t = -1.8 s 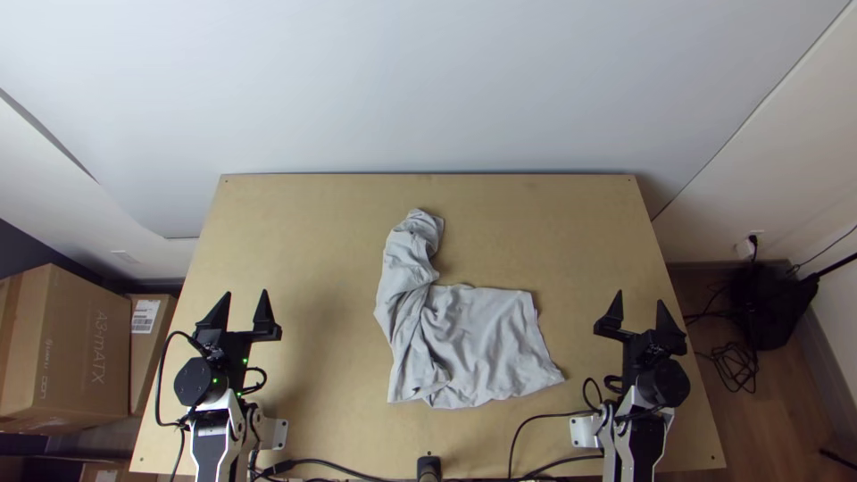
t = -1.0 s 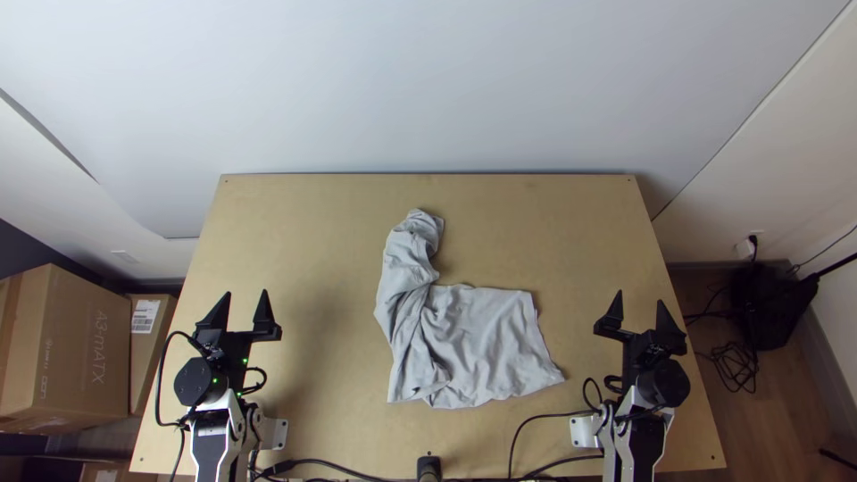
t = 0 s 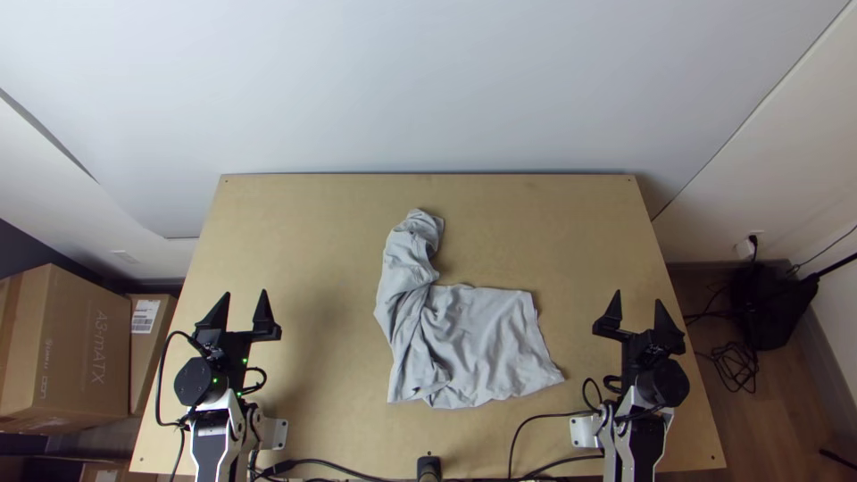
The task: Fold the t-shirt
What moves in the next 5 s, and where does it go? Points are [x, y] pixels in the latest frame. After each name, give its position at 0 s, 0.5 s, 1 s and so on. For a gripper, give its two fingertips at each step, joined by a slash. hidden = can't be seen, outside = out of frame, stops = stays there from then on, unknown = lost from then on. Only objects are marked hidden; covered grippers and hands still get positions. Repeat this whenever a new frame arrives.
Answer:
robot's left gripper: [232, 292]/[272, 291] [229, 293]/[269, 291] [230, 299]/[270, 295] [208, 264]/[252, 258] [206, 277]/[250, 269] [202, 283]/[246, 273] [204, 289]/[247, 278] [207, 291]/[250, 281] [209, 293]/[252, 282] [209, 292]/[252, 282] [227, 297]/[269, 293]
robot's right gripper: [617, 289]/[659, 299] [608, 291]/[649, 300] [603, 270]/[646, 276] [568, 219]/[611, 218] [463, 253]/[501, 247] [413, 311]/[449, 310] [399, 313]/[434, 314] [397, 317]/[432, 318] [392, 312]/[426, 314] [389, 305]/[423, 308] [390, 297]/[424, 299]

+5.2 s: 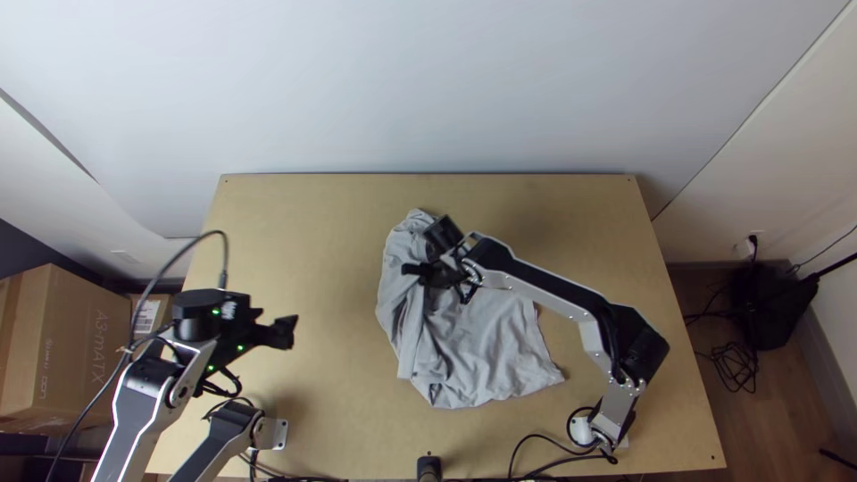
light grey t-shirt: [458, 323] [463, 317] [468, 311] [473, 305] [467, 283] [461, 261] [456, 246] [457, 262] [462, 278] stops
robot's left gripper: [262, 311]/[302, 319] [335, 322]/[361, 353] [391, 334]/[415, 365] [448, 347]/[473, 378] [466, 351]/[491, 379] [444, 299]/[474, 319] [373, 233]/[406, 249] [367, 293]/[392, 317] [389, 280]/[414, 299] [340, 311]/[364, 334] [346, 341]/[369, 361]
robot's right gripper: [402, 277]/[436, 282] [438, 231]/[471, 241] [456, 218]/[489, 229] [473, 202]/[506, 214] [481, 196]/[514, 208] [505, 186]/[538, 201] [538, 150]/[574, 164] [532, 198]/[567, 205] [565, 198]/[596, 214] [567, 207]/[593, 227] [565, 208]/[591, 229]

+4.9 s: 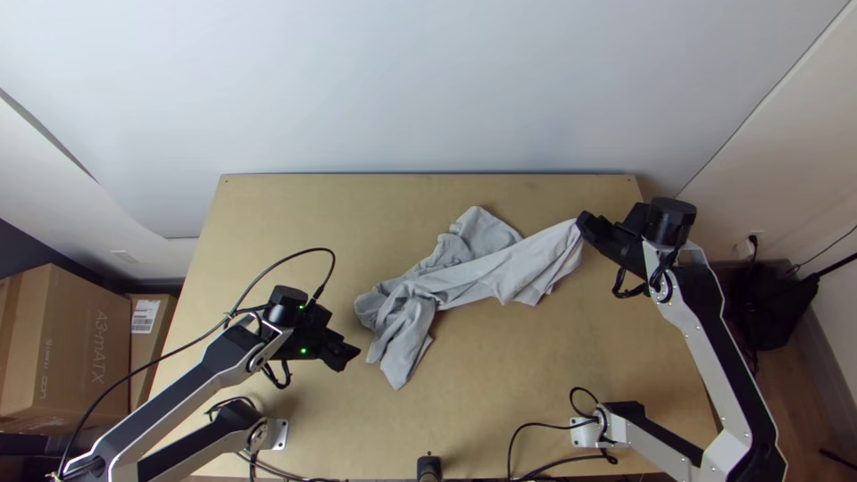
light grey t-shirt: [465, 280] [465, 280] [460, 277] [448, 270] [433, 241] [413, 180] [418, 176] [453, 337] [443, 349] [435, 346] [434, 321]
robot's left gripper: [342, 339]/[365, 359] [355, 349]/[378, 369] [359, 342]/[383, 361] [310, 292]/[341, 299] [245, 208]/[287, 211] [173, 119]/[227, 112] [7, 123]/[77, 102] outside/[13, 290] [225, 279]/[267, 277] [283, 252]/[316, 249] [296, 218]/[325, 212]
robot's right gripper: [565, 208]/[591, 229] [565, 208]/[591, 230] [568, 209]/[593, 231] [576, 224]/[605, 245] [596, 175]/[625, 200] [620, 94]/[653, 115] [736, 74]/[781, 87] [842, 212]/outside [573, 246]/[605, 255] [540, 221]/[566, 234] [524, 196]/[549, 210]

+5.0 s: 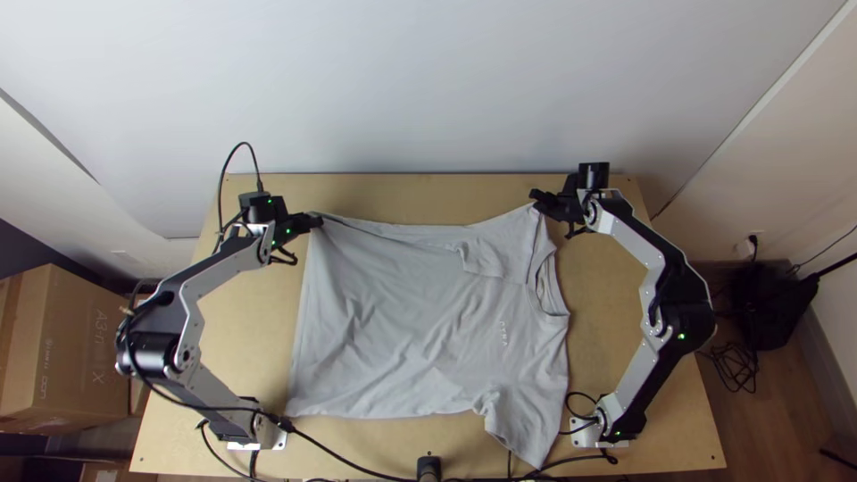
light grey t-shirt: [434, 321] [434, 289] [434, 289] [434, 289] [434, 289] [434, 289] [434, 289] [434, 289] [434, 289] [435, 286] [433, 255]
robot's left gripper: [296, 218]/[325, 212] [304, 184]/[332, 176] [277, 160]/[307, 146] [235, 180]/[272, 170] [226, 210]/[264, 202] [223, 227]/[264, 222] [252, 321]/[286, 343] [263, 355]/[286, 386] [277, 354]/[297, 385] [291, 344]/[312, 373] [262, 315]/[293, 329]
robot's right gripper: [524, 196]/[549, 210] [539, 157]/[563, 174] [606, 168]/[629, 195] [571, 320]/[600, 345] [548, 341]/[578, 358] [534, 351]/[564, 365] [533, 354]/[564, 367] [546, 357]/[546, 357] [546, 357]/[546, 357] [548, 355]/[548, 355] [555, 320]/[585, 339]

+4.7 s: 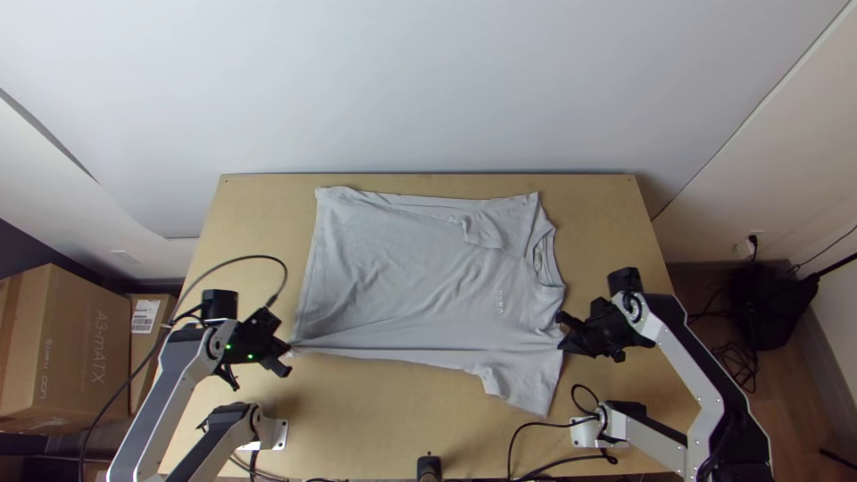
light grey t-shirt: [437, 284] [430, 236] [424, 188] [418, 141] [410, 228] [423, 371] [427, 352] [431, 323] [435, 293] [438, 285] [440, 293]
robot's left gripper: [278, 337]/[303, 360] [254, 281]/[289, 289] [212, 187]/[257, 182] [161, 102]/[211, 87] outside [1, 251]/[54, 241] [245, 268]/[280, 261] [274, 239]/[306, 232] [282, 206]/[312, 198] [279, 197]/[309, 188] [281, 234]/[312, 225]
robot's right gripper: [559, 347]/[559, 347] [558, 283]/[586, 295] [592, 176]/[592, 176] [601, 67]/[646, 71] [812, 139]/outside [789, 188]/[789, 188] [556, 241]/[586, 242] [534, 212]/[564, 218] [532, 181]/[559, 188] [541, 175]/[569, 185] [543, 202]/[573, 211]

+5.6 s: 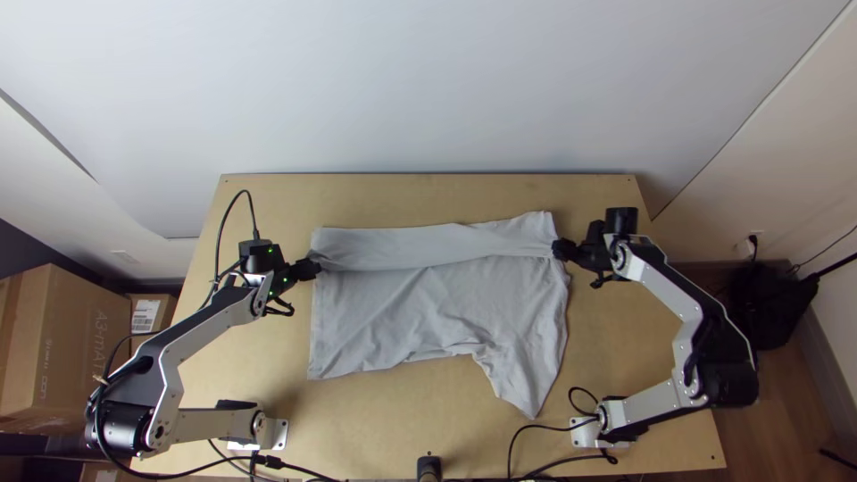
light grey t-shirt: [442, 301] [442, 301] [442, 301] [442, 301] [442, 301] [442, 301] [442, 295] [443, 288] [439, 270] [435, 259] [434, 257]
robot's left gripper: [291, 268]/[322, 261] [276, 272]/[306, 263] [270, 279]/[301, 271] [294, 323]/[327, 331] [300, 355]/[330, 375] [302, 366]/[330, 390] [290, 349]/[319, 370] [299, 304]/[331, 322] [294, 260]/[325, 271] [302, 228]/[332, 237] [289, 210]/[315, 207]
robot's right gripper: [550, 247]/[578, 258] [569, 291]/[601, 308] [549, 355]/[583, 369] [538, 350]/[571, 360] [538, 349]/[571, 359] [537, 348]/[570, 357] [553, 336]/[586, 349] [548, 301]/[582, 312] [546, 254]/[579, 266] [534, 213]/[565, 224] [585, 183]/[610, 205]

